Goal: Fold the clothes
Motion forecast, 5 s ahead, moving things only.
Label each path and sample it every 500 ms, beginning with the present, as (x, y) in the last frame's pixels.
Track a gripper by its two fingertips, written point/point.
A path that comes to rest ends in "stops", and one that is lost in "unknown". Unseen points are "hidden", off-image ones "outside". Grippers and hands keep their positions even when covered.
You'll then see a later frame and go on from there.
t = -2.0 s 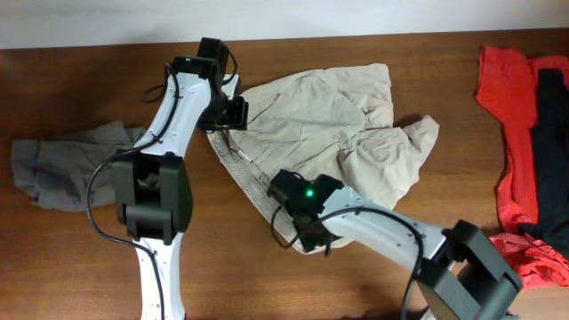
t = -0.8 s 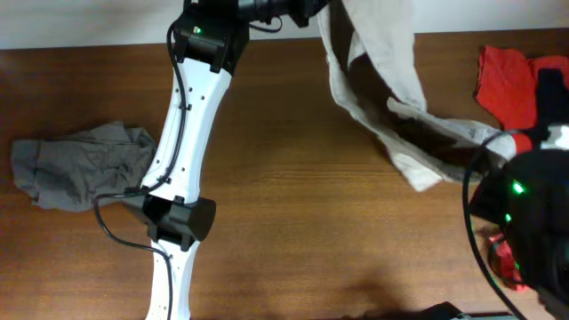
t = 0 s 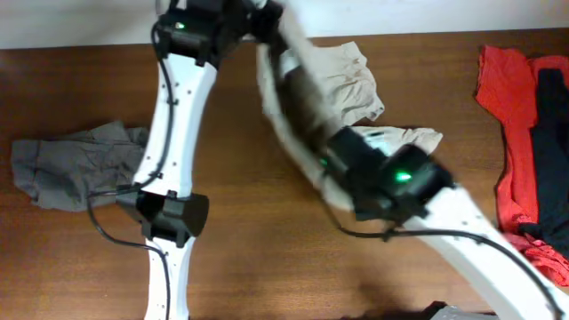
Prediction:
beige shorts: (333, 111) (462, 124) (381, 139) (352, 162) (349, 167) (349, 167) (335, 155) (317, 145) (307, 142) stops
robot's left gripper: (288, 4)/(288, 4) outside (282, 23)/(286, 27) (199, 8)/(217, 19) (230, 54)/(249, 66) (266, 125)/(268, 126) (250, 110)/(250, 110) (198, 93)/(222, 104) (196, 103)/(220, 111) (257, 182)/(261, 184) (247, 227)/(252, 228)
robot's right gripper: (383, 195)/(383, 195) (565, 168)/(565, 168) (381, 156)/(381, 156) (267, 225)/(280, 216) (269, 221)/(288, 203) (374, 141)/(413, 141) (392, 144)/(431, 146) (397, 146)/(443, 150) (411, 137)/(467, 147) (416, 147)/(436, 150) (401, 164)/(406, 165)

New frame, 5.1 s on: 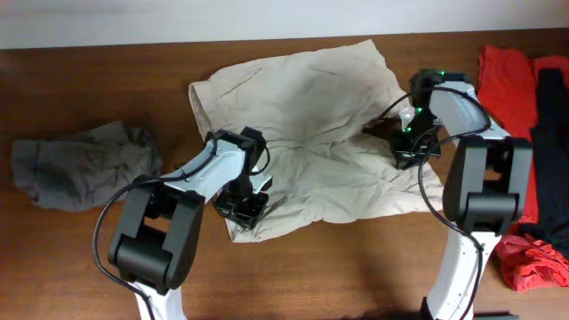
robot's left gripper: (247, 228)/(252, 229) (248, 231)/(253, 232) (247, 231)/(258, 234) (247, 230)/(260, 233) (248, 230)/(261, 232) (247, 231)/(260, 233) (220, 178)/(232, 181) (139, 181)/(200, 189) (172, 194)/(220, 197) (210, 219)/(247, 219) (210, 221)/(246, 220)
robot's right gripper: (398, 168)/(403, 168) (408, 137)/(412, 137) (435, 147)/(447, 151) (419, 179)/(443, 191) (440, 193)/(441, 193) (460, 186)/(479, 193) (448, 140)/(475, 148) (426, 150)/(482, 143) (396, 179)/(441, 170) (408, 167)/(457, 174) (401, 156)/(448, 164)

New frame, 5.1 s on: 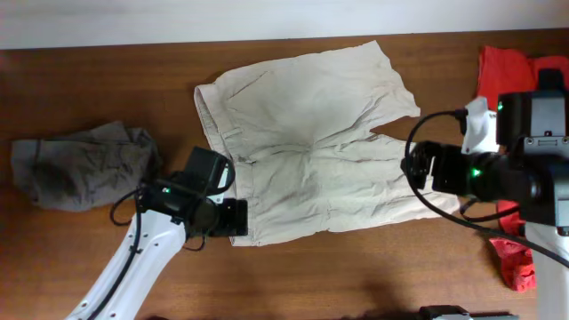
beige shorts: (313, 145) (313, 145) (313, 145) (313, 145) (313, 145) (310, 148) (304, 155) (298, 162) (296, 163) (294, 161) (293, 157)
robot's left gripper: (207, 225)/(245, 223) (207, 249)/(248, 243) (212, 255)/(251, 242) (226, 247)/(254, 230) (231, 237)/(265, 220) (248, 232)/(262, 225) (243, 241)/(243, 241) (205, 231)/(205, 231) (196, 228)/(196, 228) (195, 227)/(195, 227) (188, 215)/(188, 215)
robot's right gripper: (403, 165)/(451, 174) (392, 205)/(434, 225) (389, 205)/(427, 230) (389, 204)/(427, 230) (392, 210)/(430, 235) (397, 210)/(437, 234) (407, 205)/(448, 230) (402, 216)/(440, 240) (379, 243)/(414, 269) (395, 247)/(396, 247) (414, 233)/(415, 233)

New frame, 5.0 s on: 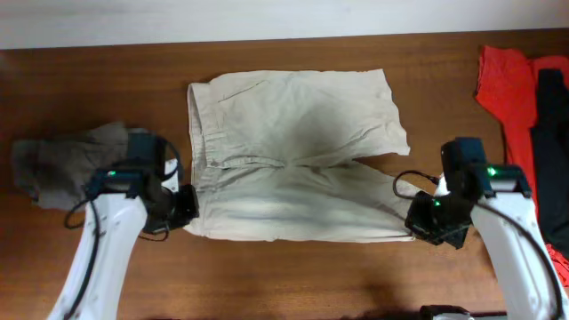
beige shorts: (293, 158) (289, 178) (284, 196) (278, 186) (273, 177) (273, 177) (276, 177) (279, 177) stops
robot's left gripper: (189, 217)/(189, 217) (169, 210)/(169, 210) (152, 186)/(152, 186) (160, 117)/(176, 113) (165, 116)/(176, 114) (222, 151)/(222, 151) (219, 162)/(219, 162) (207, 146)/(210, 146) (218, 120)/(221, 120) (221, 140)/(222, 140) (213, 133)/(223, 135)
robot's right gripper: (414, 233)/(414, 233) (428, 244)/(428, 244) (423, 206)/(423, 207) (382, 157)/(395, 161) (378, 159)/(391, 162) (323, 196)/(324, 196) (386, 223)/(386, 223) (386, 186)/(386, 186) (330, 145)/(330, 145) (367, 155)/(367, 155) (422, 175)/(422, 175)

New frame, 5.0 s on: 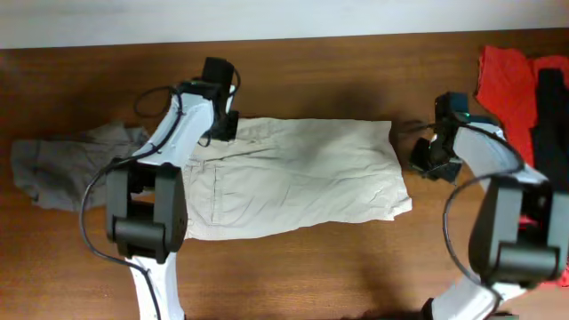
beige shorts: (281, 176) (280, 176) (279, 176) (276, 177) (276, 177) (276, 177) (287, 177) (309, 176) (321, 175) (329, 175) (335, 172)
robot's left gripper: (212, 131)/(224, 133) (211, 130)/(217, 130) (221, 171)/(225, 171) (209, 170)/(217, 170) (168, 156)/(196, 153) (186, 166)/(192, 165) (175, 178)/(202, 174) (171, 181)/(207, 176) (203, 209)/(235, 197) (214, 212)/(241, 197) (234, 204)/(248, 195)
robot's right gripper: (420, 172)/(420, 172) (331, 144)/(331, 144) (337, 193)/(337, 193) (427, 207)/(427, 207) (378, 167)/(382, 167) (299, 161)/(300, 161) (317, 183)/(317, 183) (371, 178)/(371, 178) (359, 143)/(380, 144) (362, 148)/(383, 147) (361, 148)/(382, 147)

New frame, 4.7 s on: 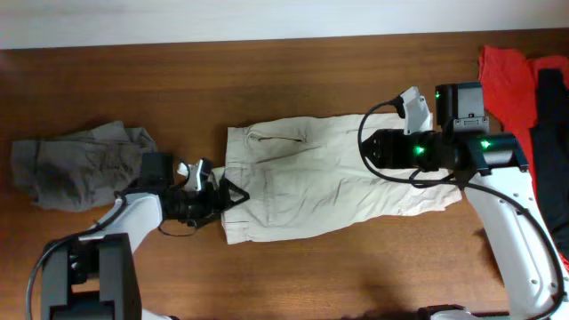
beige shorts: (331, 174) (338, 170) (342, 168) (340, 169) (328, 163) (297, 149) (266, 134) (267, 129) (286, 124) (307, 127) (322, 144)
robot's left gripper: (224, 212)/(247, 197) (237, 195)/(246, 191) (238, 195)/(248, 190) (236, 204)/(253, 191) (253, 195)/(257, 192) (212, 160)/(212, 159) (212, 118)/(215, 118) (236, 121)/(240, 121) (281, 105)/(284, 107) (300, 118)/(302, 121) (323, 118)/(325, 121)
robot's right gripper: (362, 148)/(383, 147) (362, 148)/(382, 147) (362, 148)/(382, 148) (362, 148)/(382, 148) (363, 148)/(381, 148) (367, 149)/(385, 149) (369, 148)/(387, 151) (369, 152)/(387, 154) (374, 164)/(392, 168) (398, 176)/(418, 183) (438, 191)/(457, 201)

